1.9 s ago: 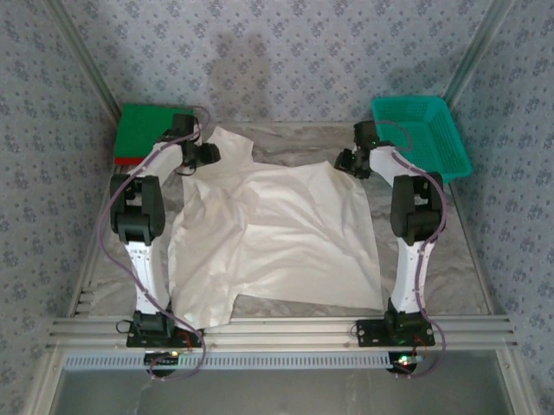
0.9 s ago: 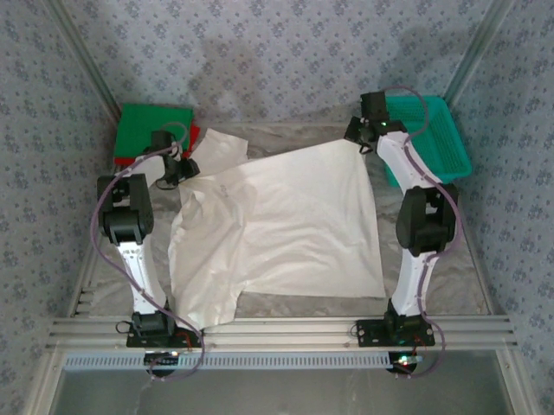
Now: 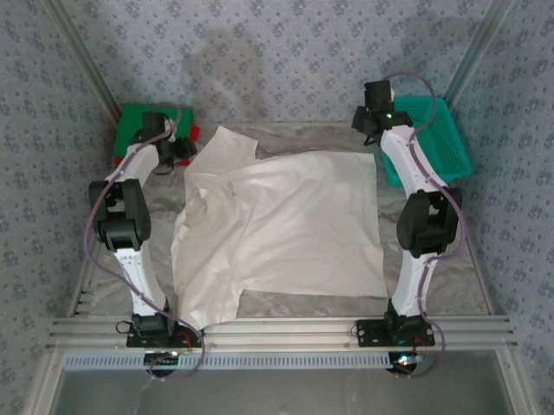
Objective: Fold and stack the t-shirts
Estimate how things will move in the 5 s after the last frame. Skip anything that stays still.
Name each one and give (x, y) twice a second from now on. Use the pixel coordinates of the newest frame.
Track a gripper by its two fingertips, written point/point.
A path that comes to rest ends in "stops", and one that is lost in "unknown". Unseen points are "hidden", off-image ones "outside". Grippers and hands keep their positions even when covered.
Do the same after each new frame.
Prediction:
white t-shirt: (274, 225) (274, 225) (274, 225) (282, 208) (284, 204) (285, 204) (285, 204) (285, 204) (285, 204) (282, 204) (277, 203)
robot's left gripper: (180, 156)/(193, 150) (213, 151)/(221, 149) (225, 148)/(229, 147) (223, 129)/(225, 127) (205, 98)/(214, 92) (175, 145)/(194, 136) (190, 200)/(208, 198) (179, 198)/(185, 197) (164, 200)/(173, 197) (181, 198)/(193, 194) (168, 203)/(168, 203)
robot's right gripper: (361, 120)/(373, 124) (329, 158)/(329, 158) (327, 174)/(327, 174) (329, 154)/(330, 154) (322, 141)/(325, 143) (316, 145)/(324, 148) (328, 180)/(335, 183) (336, 190)/(341, 193) stops

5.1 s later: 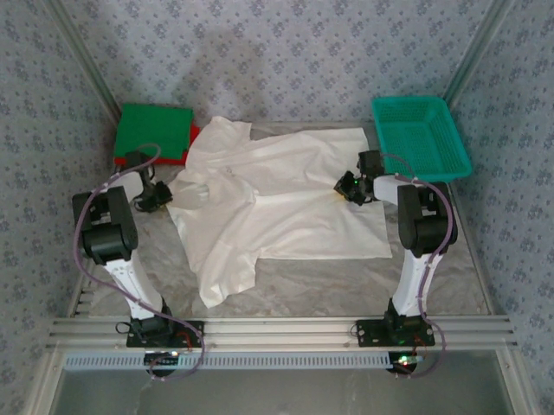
robot's left gripper: (163, 204)/(167, 201) (169, 189)/(180, 183) (202, 188)/(215, 184) (210, 192)/(221, 187) (209, 191)/(209, 191) (182, 199)/(189, 195) (184, 195)/(192, 191) (199, 170)/(206, 167) (183, 168)/(195, 163) (196, 188)/(209, 186) (190, 192)/(197, 190)
robot's right gripper: (337, 190)/(340, 192) (328, 184)/(334, 189) (326, 178)/(332, 183) (325, 179)/(332, 184) (329, 184)/(336, 189) (337, 191)/(342, 195) (343, 194)/(347, 199) (344, 189)/(347, 196) (339, 187)/(345, 194) (337, 195)/(344, 201) (342, 197)/(348, 203)

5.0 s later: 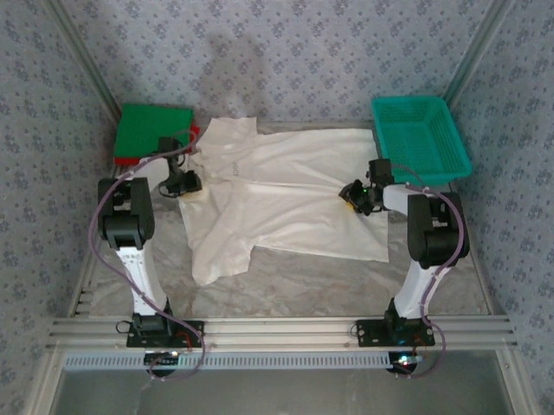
robot's left gripper: (190, 192)/(198, 189) (175, 195)/(180, 192) (179, 210)/(192, 201) (193, 289)/(209, 278) (205, 290)/(220, 279) (196, 290)/(213, 280) (203, 283)/(214, 277) (206, 279)/(206, 279) (201, 266)/(201, 266) stops
robot's right gripper: (342, 197)/(348, 203) (345, 194)/(349, 201) (337, 183)/(351, 190) (329, 216)/(347, 219) (326, 213)/(344, 215) (325, 218)/(343, 221) (325, 217)/(343, 219) (343, 211)/(361, 219) (387, 239)/(398, 253) (380, 250)/(391, 263) (382, 249)/(384, 251)

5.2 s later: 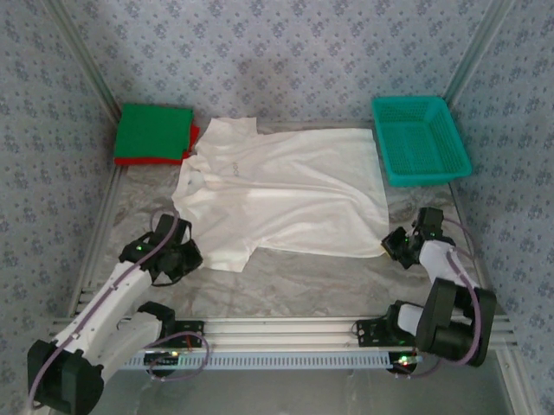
white t-shirt: (279, 195) (278, 195) (278, 192) (278, 188) (278, 184) (278, 183) (278, 182) (278, 182) (278, 181) (279, 187) (278, 190)
robot's left gripper: (196, 262)/(196, 262) (186, 254)/(186, 254) (194, 237)/(194, 237) (189, 196)/(189, 196) (193, 187)/(193, 187) (190, 170)/(200, 167) (185, 179)/(196, 175) (196, 211)/(206, 207) (186, 209)/(196, 204) (187, 225)/(197, 219) (198, 195)/(208, 191)
robot's right gripper: (384, 246)/(384, 247) (390, 246)/(390, 247) (388, 239)/(388, 240) (387, 215)/(387, 216) (384, 213)/(385, 214) (380, 194)/(385, 199) (371, 187)/(371, 188) (361, 218)/(362, 218) (367, 211)/(367, 212) (370, 227)/(370, 227) (370, 224)/(371, 225)

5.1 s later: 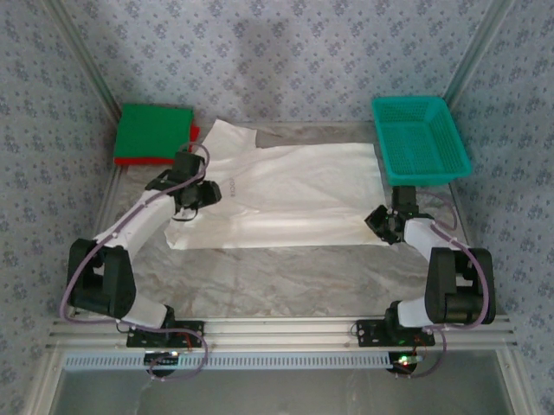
white t-shirt: (278, 191) (278, 191) (278, 191) (278, 191) (278, 191) (278, 191) (278, 191) (278, 191) (278, 191) (278, 198) (278, 203)
robot's left gripper: (204, 198)/(215, 195) (218, 214)/(230, 210) (224, 212)/(229, 210) (224, 214)/(232, 211) (226, 221)/(234, 218) (232, 207)/(232, 207) (243, 185)/(244, 185) (222, 182)/(232, 182) (192, 221)/(199, 218) (190, 228)/(197, 223) (195, 228)/(202, 224)
robot's right gripper: (370, 224)/(371, 225) (370, 226)/(370, 226) (370, 225)/(371, 226) (372, 225)/(372, 225) (372, 224)/(373, 225) (372, 224)/(373, 225) (371, 224)/(372, 224) (370, 224)/(370, 224) (359, 210)/(360, 211) (366, 234)/(367, 235) (366, 241)/(366, 241)

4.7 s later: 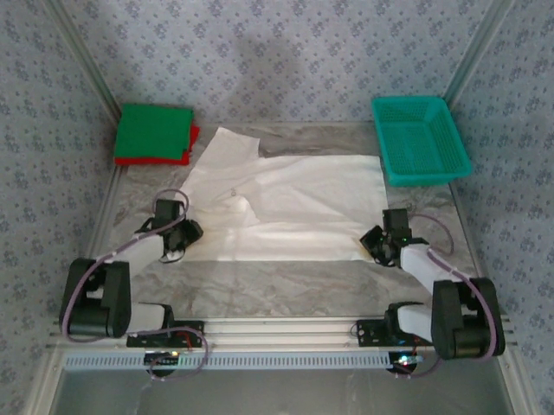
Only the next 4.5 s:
robot's left gripper: (190, 237)/(197, 231) (207, 220)/(213, 217) (214, 226)/(219, 224) (217, 172)/(222, 170) (209, 103)/(220, 99) (216, 127)/(229, 122) (213, 129)/(229, 123) (211, 136)/(225, 127) (220, 135)/(221, 134) (205, 135)/(205, 135)
robot's right gripper: (366, 244)/(366, 244) (360, 232)/(361, 232) (351, 219)/(351, 220) (350, 217)/(351, 217) (337, 160)/(338, 160) (326, 157)/(327, 157) (330, 156)/(332, 157) (331, 154)/(333, 155) (337, 153)/(339, 155) (346, 148)/(350, 150)

